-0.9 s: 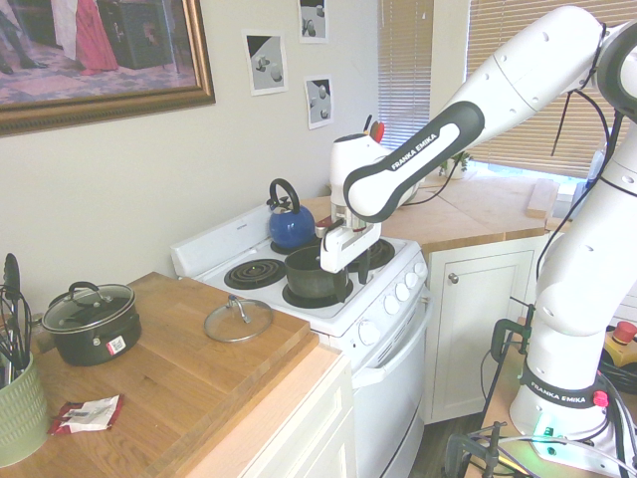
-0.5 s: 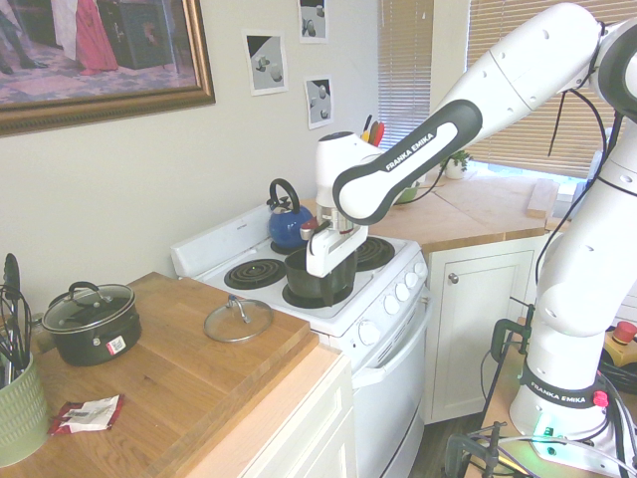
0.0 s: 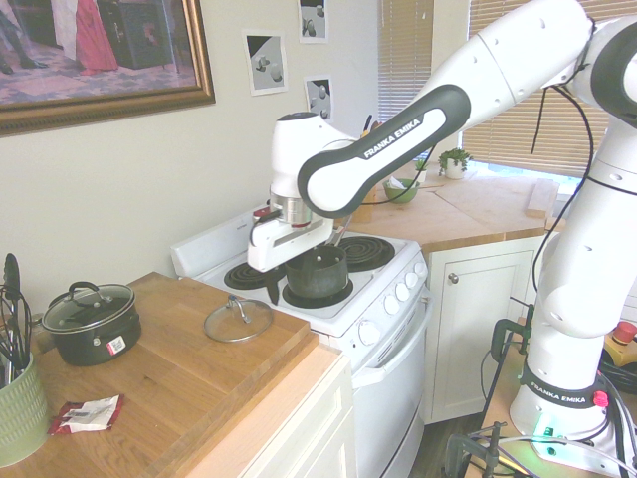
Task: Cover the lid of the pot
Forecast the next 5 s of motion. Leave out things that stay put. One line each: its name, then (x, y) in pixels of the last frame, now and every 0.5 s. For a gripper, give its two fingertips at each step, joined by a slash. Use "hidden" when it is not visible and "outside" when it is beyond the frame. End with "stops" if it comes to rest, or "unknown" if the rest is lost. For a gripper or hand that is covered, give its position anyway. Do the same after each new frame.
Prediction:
glass lid with metal handle: (238, 320) (238, 320) (238, 320) (238, 320) (238, 320) (238, 320) (236, 310) (229, 288) (245, 258) (287, 239) (308, 242)
robot gripper: (276, 305)/(310, 287) (221, 311)/(259, 297) (211, 309)/(250, 299) (215, 313)/(252, 301) (221, 314)/(250, 304) (228, 313)/(245, 307) (230, 301)/(240, 298) (224, 279)/(232, 278) (240, 248)/(247, 247) (281, 229)/(288, 228) (302, 234)/(309, 233)

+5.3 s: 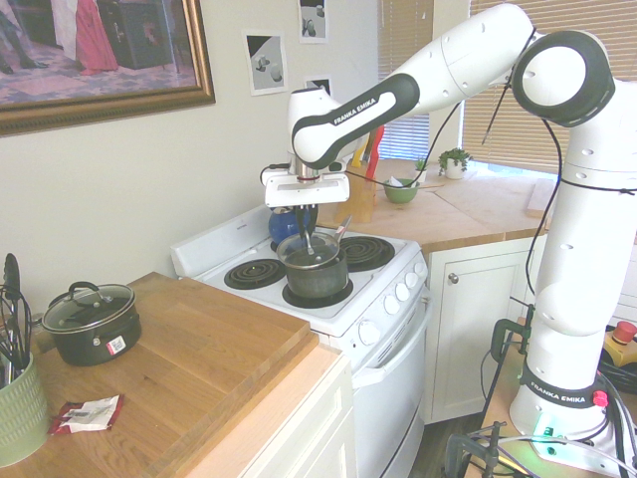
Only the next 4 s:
robot gripper: (303, 240)/(310, 239) (312, 243)/(319, 241) (310, 242)/(317, 240) (309, 243)/(316, 241) (304, 240)/(311, 239) (304, 238)/(311, 237) (306, 241)/(313, 239) (306, 244)/(314, 242) (312, 253)/(318, 251)

